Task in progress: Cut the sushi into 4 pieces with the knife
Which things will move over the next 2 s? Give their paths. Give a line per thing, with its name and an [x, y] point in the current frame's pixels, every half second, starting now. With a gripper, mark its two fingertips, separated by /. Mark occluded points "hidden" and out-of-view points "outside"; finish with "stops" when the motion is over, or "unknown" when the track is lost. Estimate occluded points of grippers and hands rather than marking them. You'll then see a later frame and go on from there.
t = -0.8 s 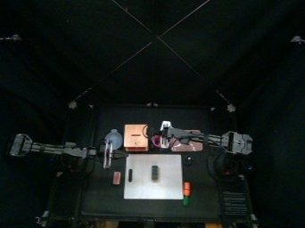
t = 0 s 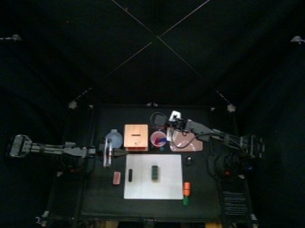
red plastic knife: [158, 132] [157, 140] [155, 151] [153, 154] [152, 155]
robot's left gripper: [124, 152]/[124, 152] [122, 146]/[122, 150] [126, 145]/[125, 154] [136, 149]/[135, 159] [141, 150]/[140, 160]
robot's right gripper: [165, 129]/[165, 128] [167, 143]/[167, 142] [171, 154]/[171, 153] [168, 155]/[168, 155] [167, 155]/[167, 155]

